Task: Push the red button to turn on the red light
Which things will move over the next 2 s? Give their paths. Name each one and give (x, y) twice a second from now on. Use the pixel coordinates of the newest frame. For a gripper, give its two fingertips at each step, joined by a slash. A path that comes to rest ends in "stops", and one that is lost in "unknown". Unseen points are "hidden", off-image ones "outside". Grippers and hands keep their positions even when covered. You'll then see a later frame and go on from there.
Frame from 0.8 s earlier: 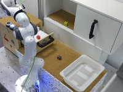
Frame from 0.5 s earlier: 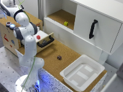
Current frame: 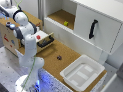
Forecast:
gripper: (8, 16)/(6, 17) (7, 18)/(7, 18) (7, 20)/(7, 20) (7, 20)/(7, 20) (9, 15)/(9, 15)

